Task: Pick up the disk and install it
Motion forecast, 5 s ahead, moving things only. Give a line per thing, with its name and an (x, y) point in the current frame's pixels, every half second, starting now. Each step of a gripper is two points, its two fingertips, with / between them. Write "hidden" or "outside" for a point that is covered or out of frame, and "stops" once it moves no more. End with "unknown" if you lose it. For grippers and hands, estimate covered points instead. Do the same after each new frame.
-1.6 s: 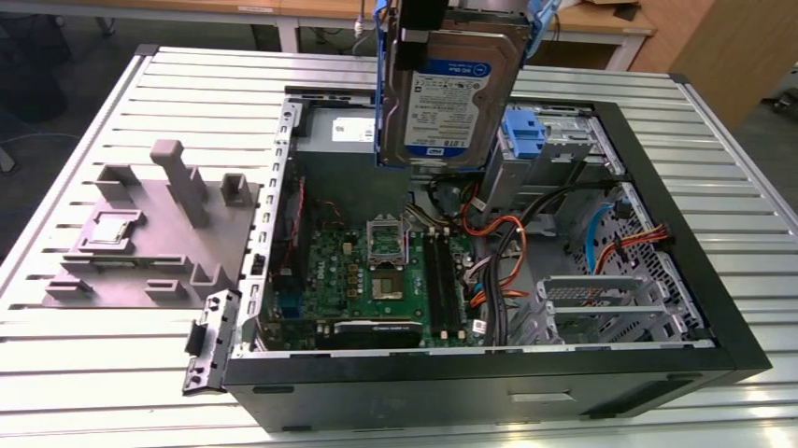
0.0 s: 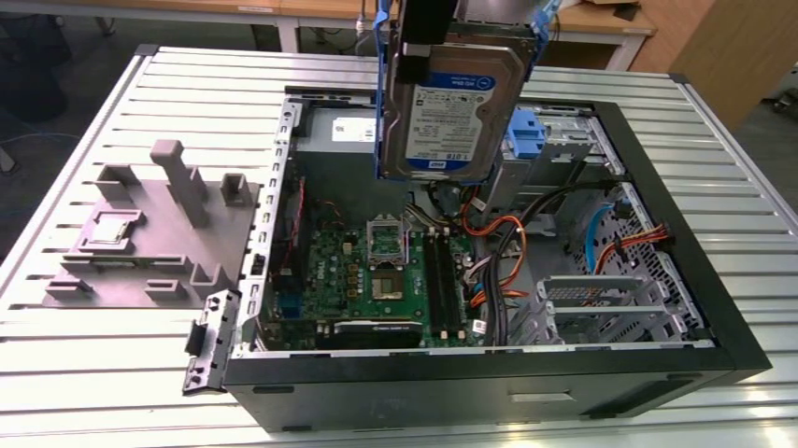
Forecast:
hard disk in blue caddy: (450, 102) (466, 106) (481, 109) (489, 120) (497, 130) (505, 141) (516, 144) (526, 148) (533, 159) (544, 165) (556, 168)
gripper: (409, 61)/(411, 82) (426, 64)/(429, 85) (442, 67)/(445, 88) (444, 77)/(447, 99) (447, 91)/(451, 114) (460, 98)/(465, 121) (478, 101)/(484, 125) (483, 107)/(489, 131) (485, 119)/(491, 144) (495, 124)/(502, 149) (512, 127)/(520, 152)

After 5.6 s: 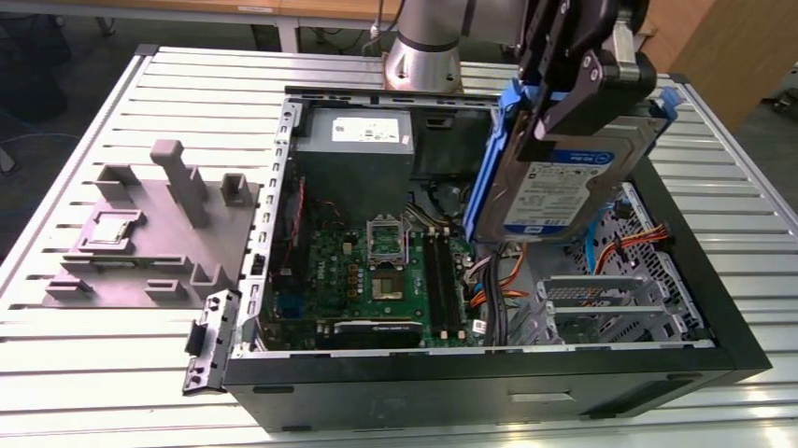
hard disk in blue caddy: (564, 172) (568, 182) (577, 191) (589, 198) (607, 201) (625, 204) (637, 207) (646, 208) (650, 211) (652, 215) (653, 218)
gripper: (520, 130)/(528, 155) (523, 139)/(532, 165) (528, 150)/(537, 177) (545, 155)/(555, 182) (563, 158)/(574, 185) (583, 161)/(595, 188) (596, 163)/(609, 190) (605, 166)/(618, 193) (609, 168)/(623, 194) (612, 173)/(626, 200) (614, 177)/(628, 204)

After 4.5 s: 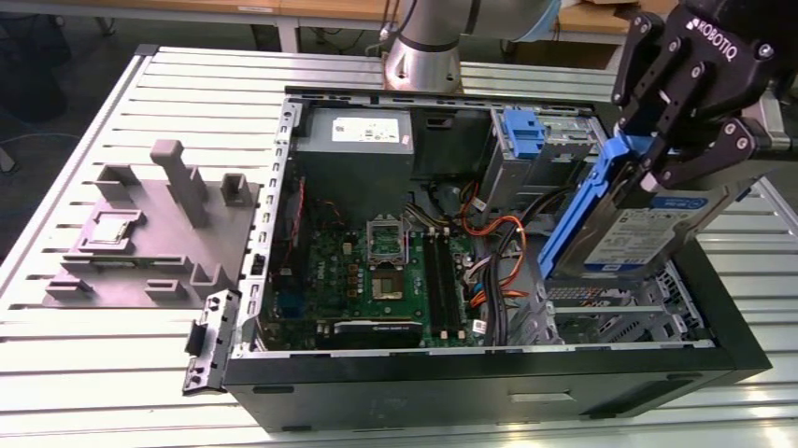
hard disk in blue caddy: (652, 215) (653, 218) (654, 222) (654, 225) (655, 227) (655, 229) (656, 229) (660, 227) (661, 230) (662, 234) (662, 238)
gripper: (612, 173)/(626, 200) (614, 177)/(628, 204) (615, 180)/(628, 207) (616, 183)/(629, 210) (616, 187)/(629, 214) (617, 190)/(630, 217) (617, 190)/(630, 217) (622, 184)/(635, 212) (623, 186)/(637, 214) (624, 191)/(638, 219) (623, 196)/(637, 224)

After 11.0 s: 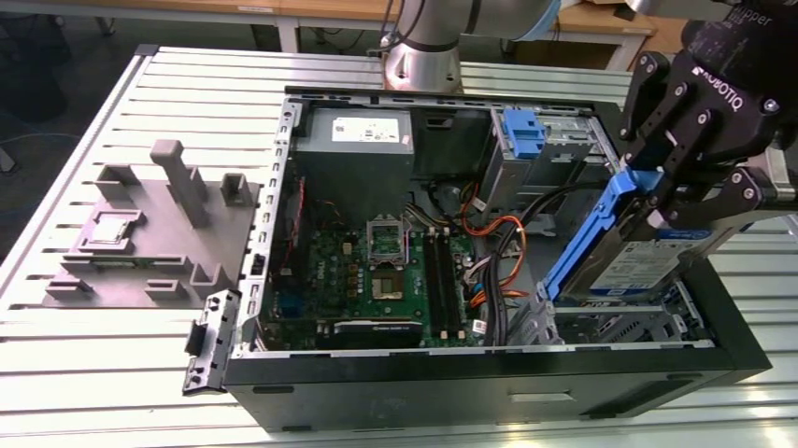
hard disk in blue caddy: (656, 245) (612, 290) (586, 317) stops
gripper: (619, 204)/(633, 232) (617, 201)/(635, 236) (615, 199)/(635, 241) (612, 213)/(627, 243) (612, 230)/(617, 241) (610, 243)/(610, 243) (605, 249)/(605, 249) (601, 255)/(601, 255) (596, 261)/(597, 261) stops

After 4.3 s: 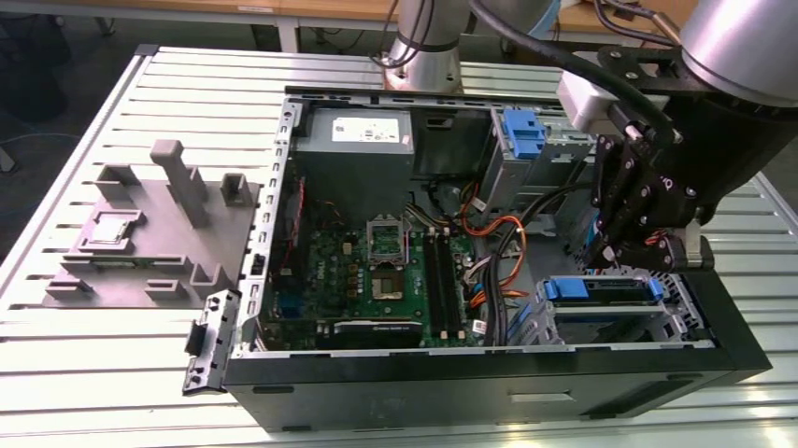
gripper: (596, 262)/(596, 262) (597, 262)/(597, 262) (599, 262)/(599, 262) (615, 261)/(615, 262) (615, 261)/(616, 262) (616, 261)/(616, 262) (616, 261)/(616, 261) (620, 257)/(620, 257) (625, 252)/(626, 252) stops

